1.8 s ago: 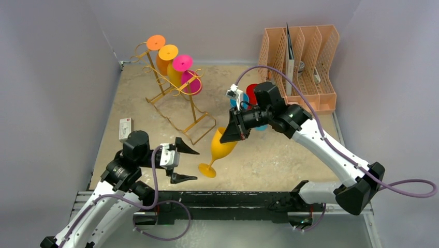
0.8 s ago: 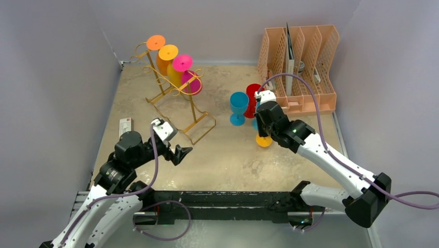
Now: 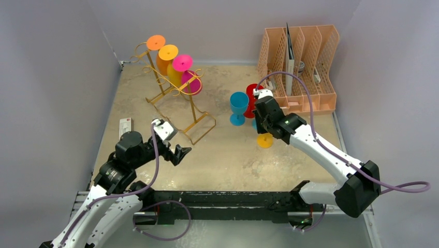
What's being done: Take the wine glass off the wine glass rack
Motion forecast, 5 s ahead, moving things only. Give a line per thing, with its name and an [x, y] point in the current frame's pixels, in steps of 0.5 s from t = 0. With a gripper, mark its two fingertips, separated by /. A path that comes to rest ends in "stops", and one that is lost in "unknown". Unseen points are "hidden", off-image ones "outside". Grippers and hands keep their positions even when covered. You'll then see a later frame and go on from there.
pink wine glass: [189, 77] [189, 77] [189, 77] [189, 77] [189, 77] [189, 77] [189, 76] [190, 73] [192, 68] [194, 67] [195, 65]
robot's left gripper: [177, 130]/[191, 147] [177, 130]/[191, 147] [177, 130]/[191, 147] [159, 125]/[180, 137] [140, 127]/[164, 130] stops
robot's right gripper: [260, 125]/[260, 125] [262, 124]/[262, 124] [257, 123]/[266, 121] [237, 106]/[248, 104] [207, 74]/[217, 73] [188, 60]/[199, 61] [186, 61]/[190, 62] [188, 56]/[188, 56] [189, 54]/[189, 54] [192, 52]/[192, 52] [192, 51]/[192, 51]

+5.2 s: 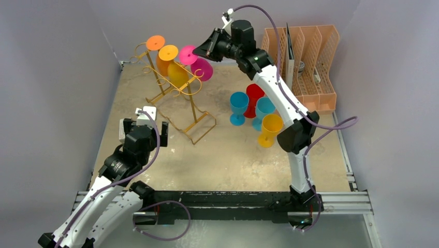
pink wine glass: [198, 65] [214, 70] [224, 75] [218, 90] [211, 106] [204, 121] [202, 122] [203, 124] [206, 123] stops
robot's left gripper: [138, 128]/[162, 130] [143, 127]/[167, 130] [158, 130]/[180, 134] [183, 129]/[197, 134] [192, 124]/[200, 128] [198, 127]/[200, 128] [199, 128]/[200, 128] [201, 130]/[201, 131] [200, 134]/[205, 137] [204, 132]/[208, 133] [204, 128]/[205, 129]
robot's right gripper: [194, 51]/[194, 51] [211, 54]/[211, 54] [222, 69]/[222, 69] [221, 94]/[221, 94] [207, 115]/[207, 115] [205, 118]/[205, 118] [205, 120]/[205, 119] [206, 125]/[206, 125] [208, 124]/[208, 124] [205, 118]/[205, 118] [205, 121]/[205, 121]

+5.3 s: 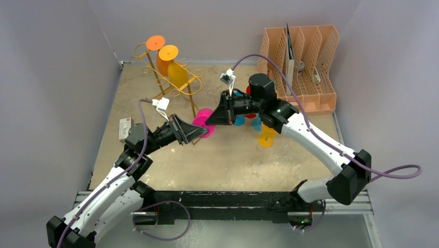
pink wine glass: [204, 123] [204, 122] [204, 122] [204, 123] [205, 127] [205, 131] [202, 133] [200, 134] [202, 136] [205, 138] [206, 138]
robot's left gripper: [206, 128]/[207, 129] [207, 132]/[208, 133] [206, 131]/[207, 132] [207, 132]/[207, 132] [209, 141]/[209, 141] [201, 160]/[201, 161] [199, 162]/[199, 163] [197, 161]/[197, 162] [199, 164]/[199, 165] stops
robot's right gripper: [205, 122]/[205, 122] [206, 122]/[206, 122] [206, 123]/[206, 123] [207, 122]/[207, 122] [210, 121]/[214, 115] [220, 107]/[230, 103] [216, 105]/[224, 103] [211, 104]/[218, 104] [206, 103]/[210, 104] [205, 112]/[209, 113] [202, 116]/[206, 118]

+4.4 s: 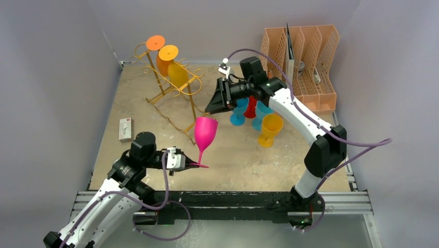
pink wine glass: [204, 138] [206, 138] [207, 139] [209, 141] [209, 141] [208, 141] [209, 138] [218, 133] [233, 126] [241, 123] [244, 121]
robot's left gripper: [199, 165]/[199, 166] [200, 165]/[200, 166] [200, 165]/[200, 166] [200, 166]/[200, 167] [200, 166]/[200, 167] [199, 163]/[198, 167] [198, 156]/[198, 169] [195, 146]/[197, 168] [168, 127]/[187, 140] [153, 126]/[176, 131] [154, 127]/[176, 132]
robot's right gripper: [206, 111]/[209, 112] [203, 115]/[206, 117] [203, 120]/[207, 121] [203, 127]/[205, 127] [205, 128]/[205, 128] [205, 128]/[205, 128] [204, 127]/[204, 127] [213, 120]/[213, 120] [230, 121]/[230, 121] [234, 121]/[234, 121] [236, 120]/[236, 120]

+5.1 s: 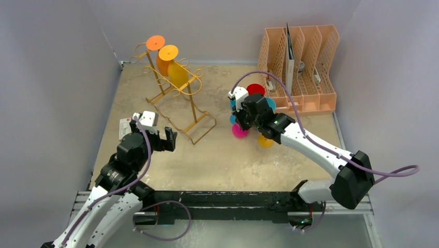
robot's left gripper: [154, 127]/[176, 132] [153, 128]/[175, 133] [153, 129]/[175, 134] [153, 129]/[175, 134] [153, 128]/[175, 133] [153, 128]/[176, 133] [153, 128]/[176, 133] [152, 128]/[174, 132] [151, 130]/[174, 132] [146, 129]/[170, 131] [132, 131]/[156, 128]
robot's right gripper: [236, 120]/[236, 120] [238, 124]/[238, 124] [238, 123]/[238, 123] [240, 125]/[240, 125] [239, 122]/[240, 121] [237, 122]/[244, 118] [228, 106]/[240, 100] [204, 87]/[217, 81] [188, 61]/[201, 58] [184, 69]/[196, 67] [185, 75]/[195, 72]

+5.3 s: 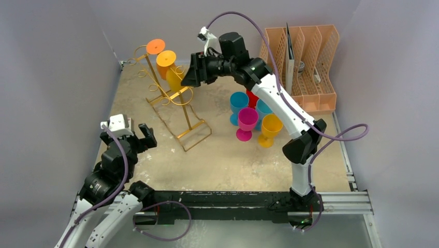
yellow wine glass: [172, 73] [170, 80] [171, 81] [171, 81] [171, 81] [171, 81] [171, 80] [173, 77] [177, 73] [183, 69] [198, 69]
gold wire glass rack: [172, 102] [165, 106] stops
robot's left gripper: [126, 133]/[151, 128] [121, 136]/[145, 129] [120, 137]/[144, 129] [121, 137]/[145, 129] [121, 137]/[145, 129] [121, 138]/[145, 129] [120, 138]/[145, 129] [120, 138]/[144, 129] [122, 138]/[146, 130] [130, 140]/[154, 137] [164, 138]/[182, 147]
robot's right gripper: [181, 84]/[191, 80] [174, 100]/[182, 94] [172, 81]/[184, 75] [166, 68]/[179, 67] [170, 61]/[174, 61] [170, 60]/[176, 62] [169, 63]/[172, 64] [169, 63]/[169, 63] [173, 57]/[173, 57] [180, 55]/[180, 55] [194, 58]/[194, 58]

